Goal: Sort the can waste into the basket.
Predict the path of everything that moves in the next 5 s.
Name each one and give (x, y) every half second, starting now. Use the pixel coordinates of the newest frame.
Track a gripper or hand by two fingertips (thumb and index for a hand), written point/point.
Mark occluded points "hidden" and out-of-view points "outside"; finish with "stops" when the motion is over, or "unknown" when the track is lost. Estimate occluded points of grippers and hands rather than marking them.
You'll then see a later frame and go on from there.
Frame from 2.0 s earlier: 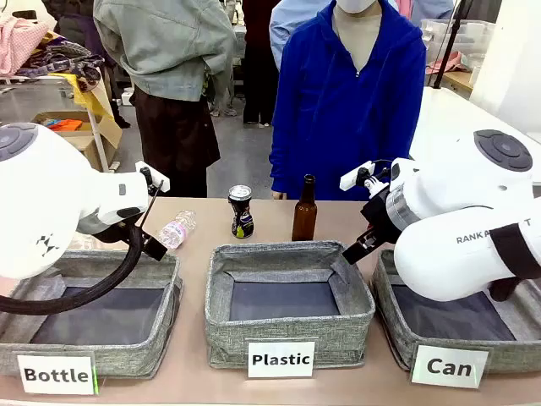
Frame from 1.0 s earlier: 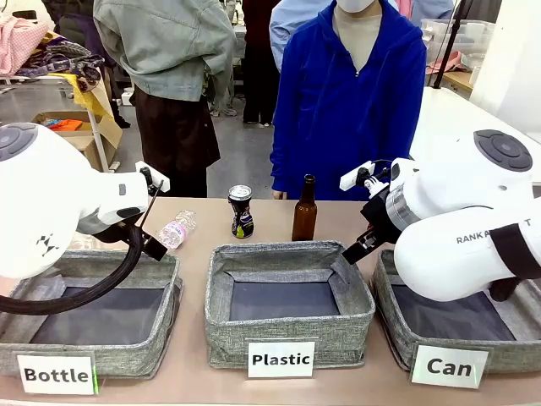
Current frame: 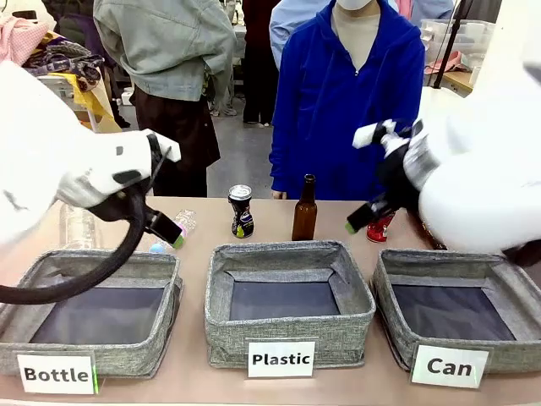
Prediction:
small plastic bottle with pink label: (173, 233) (173, 233) (173, 233) (173, 233) (173, 233) (173, 233) (173, 233) (173, 233) (172, 233) (179, 223) (223, 232)
hand on the left: (285, 200)/(278, 205) (285, 200)/(278, 205) (285, 200)/(278, 204) (284, 199)/(277, 204) (276, 198)/(270, 201) (272, 195)/(265, 197) (259, 194)/(251, 196) (217, 204)/(201, 210) (190, 222)/(165, 229) (195, 222)/(167, 227) (237, 224)/(215, 235)
robot's left gripper: (177, 244)/(144, 225) (56, 202)/(46, 200) outside outside outside outside (39, 179)/(34, 191) (147, 202)/(140, 202) (18, 153)/(23, 166) outside outside
robot's right gripper: (384, 213)/(350, 226) (477, 171)/(459, 143) outside outside outside stops

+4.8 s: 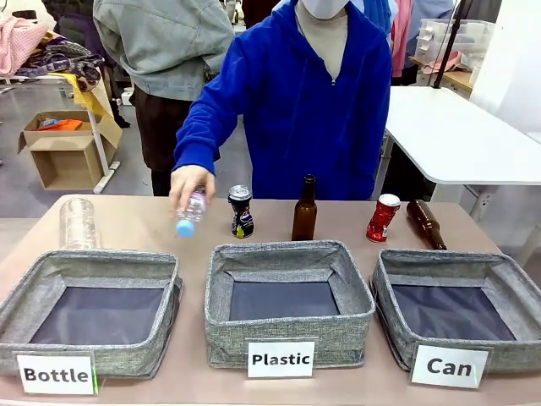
small plastic bottle with pink label: (193, 207) (268, 270) (279, 282) (287, 291) stops
crushed black can: (241, 211) (241, 211) (241, 211) (241, 211) (241, 211) (241, 211) (241, 211) (241, 211) (241, 211) (238, 210) (231, 206)
hand on the left: (208, 204)/(183, 211) (281, 255)/(264, 271) (283, 178)/(275, 189) (280, 132)/(277, 140) (256, 198)/(251, 203) outside outside (270, 200)/(265, 204) (277, 199)/(271, 204) (283, 199)/(277, 204) (282, 199)/(276, 203)
robot's left gripper: outside outside (76, 211)/(79, 216) (164, 211)/(161, 194) (165, 209)/(161, 192) (177, 220)/(183, 197) (204, 220)/(207, 199) (230, 226)/(229, 209) (238, 227)/(238, 211) (243, 223)/(243, 206) (252, 215)/(253, 205)

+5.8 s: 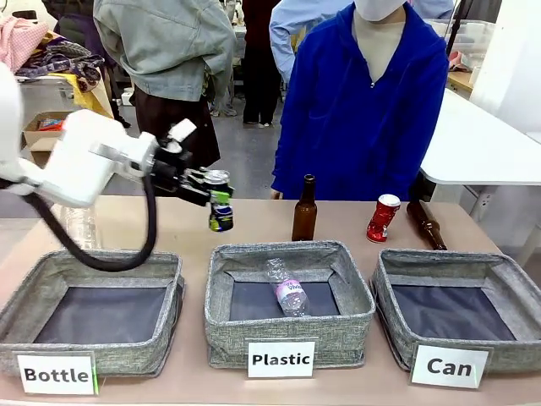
small plastic bottle with pink label: (287, 291) (287, 291) (287, 291) (287, 291) (287, 291) (287, 291) (287, 291) (293, 291) (306, 290) (317, 289) (317, 289)
large clear plastic bottle: (79, 229) (79, 229) (79, 229) (79, 229) (97, 228) (172, 195) (246, 185) (276, 213) (272, 258) (270, 293) (270, 293)
crushed black can: (219, 200) (155, 205) (91, 209) (63, 210) (139, 193) (170, 185) hidden hidden hidden (207, 188) (355, 193)
hand on the left: (280, 199)/(274, 203) (221, 208)/(201, 210) (163, 218)/(129, 216) (115, 232)/(75, 226) (119, 229)/(83, 222) (188, 183)/(157, 196) (258, 179)/(227, 197) (283, 191)/(254, 203) (266, 170)/(249, 179) (255, 162)/(248, 168) (264, 197)/(258, 200)
robot's left gripper: (235, 202)/(238, 195) (158, 212)/(166, 202) (46, 204)/(56, 193) (79, 219)/(89, 208) (154, 191)/(162, 182) (236, 201)/(243, 189) (21, 185)/(32, 171) (6, 206)/(15, 194) (73, 200)/(79, 189) (223, 188)/(224, 176) (389, 214)/(387, 201)

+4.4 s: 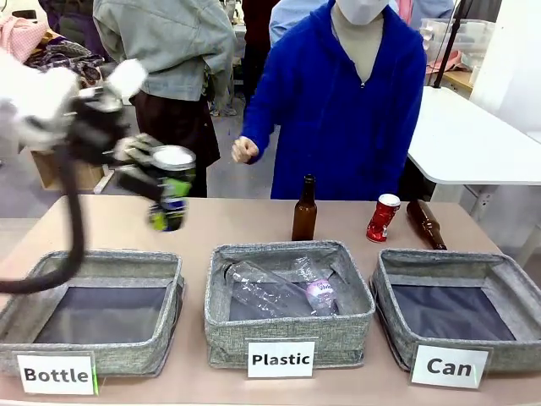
crushed black can: (171, 189) (351, 188) (373, 216) (395, 244) (417, 273) (434, 295) stops
brown glass bottle: (427, 226) (427, 226) (427, 226) (427, 226) (427, 226) (428, 226) (431, 225) (419, 184) (361, 154) (273, 178) (178, 214)
hand on the left: (253, 153)/(245, 160) (264, 197)/(258, 200) outside outside outside outside (283, 199)/(276, 202) (309, 185)/(304, 192) (334, 140)/(335, 156) (263, 152)/(269, 169) (169, 179)/(180, 194)
hand on the right: outside outside outside outside outside outside (419, 208)/(442, 218) (410, 188)/(426, 180) (374, 155)/(365, 160) (347, 143)/(334, 152) (322, 136)/(310, 145)
robot's left gripper: (187, 194)/(188, 183) (365, 200)/(364, 186) (421, 249)/(418, 236) (450, 254)/(444, 227) (451, 257)/(445, 226) (407, 246)/(404, 223) (215, 193)/(219, 180) (2, 196)/(4, 211) outside stops

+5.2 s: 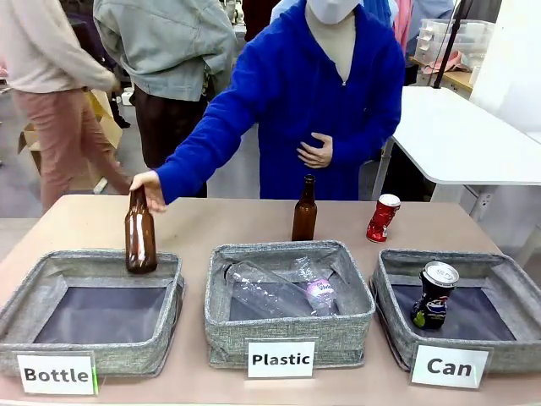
brown glass bottle: (139, 229) (130, 280) (131, 299) stops
brown glass bottle: (305, 211) (305, 211) (305, 211) (305, 211) (305, 211) (305, 211) (305, 211) (305, 211) (305, 211) (305, 210) (276, 192)
hand on the left: (131, 189)/(144, 204) (147, 238)/(139, 253) (157, 269)/(134, 275) (206, 222)/(192, 226) outside outside outside (285, 191)/(277, 193) (305, 193)/(286, 195) (319, 205)/(296, 209) (291, 194)/(269, 200)
hand on the right: (312, 134)/(301, 143) (305, 136)/(295, 145) (303, 138)/(292, 146) (304, 138)/(293, 146) (296, 137)/(287, 144) (290, 135)/(281, 142) (294, 134)/(285, 142) (309, 135)/(299, 142) (324, 135)/(314, 141) (325, 134)/(317, 142) (313, 136)/(305, 144)
robot's right gripper: outside outside (533, 258)/(534, 231) (488, 241)/(476, 244) (484, 243)/(476, 248) (449, 230)/(470, 252) (419, 208)/(432, 228) (419, 204)/(430, 223) (411, 207)/(413, 224) (394, 215)/(397, 232) (383, 218)/(386, 233)

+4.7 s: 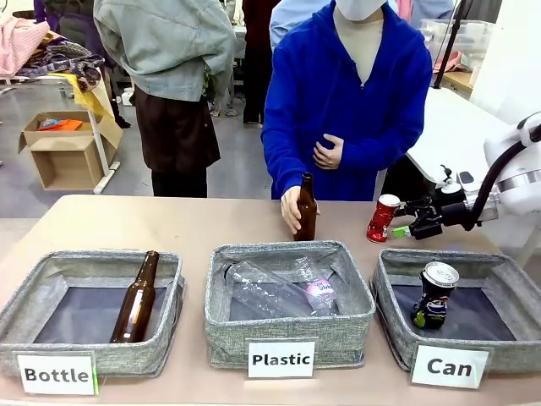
crushed red can: (383, 218) (383, 218) (383, 218) (383, 218) (383, 217) (393, 207) (449, 231) (516, 263) (515, 258) (470, 270) (450, 277)
brown glass bottle: (305, 210) (243, 187) (140, 205) (104, 273) (89, 311) (87, 311) (93, 312) (101, 314) stops
hand on the left: (319, 212)/(299, 217) (258, 189)/(235, 196) (158, 211)/(126, 214) (123, 270)/(87, 273) (124, 259)/(91, 261) (199, 185)/(189, 187) (232, 181)/(228, 184) (256, 194)/(251, 198) (259, 199)/(255, 202) (261, 200)/(257, 203) outside
hand on the right: (324, 134)/(316, 143) (306, 138)/(299, 145) (291, 142)/(284, 151) (282, 145)/(277, 154) (288, 145)/(283, 154) (307, 140)/(300, 148) (306, 137)/(299, 144) (299, 133)/(293, 140) (296, 133)/(290, 140) (301, 133)/(295, 140) (335, 173)/(335, 180)
robot's left gripper: outside outside outside outside outside outside (2, 260)/(32, 268) (38, 255)/(57, 266) (28, 255)/(50, 265) stops
robot's right gripper: (390, 217)/(393, 233) (379, 216)/(382, 231) (376, 214)/(381, 228) (372, 220)/(374, 223) (373, 221)/(373, 221) (377, 212)/(379, 216) (429, 197)/(434, 203) (507, 271)/(520, 277) (501, 270)/(516, 280) (487, 250)/(504, 269) (482, 240)/(505, 267)

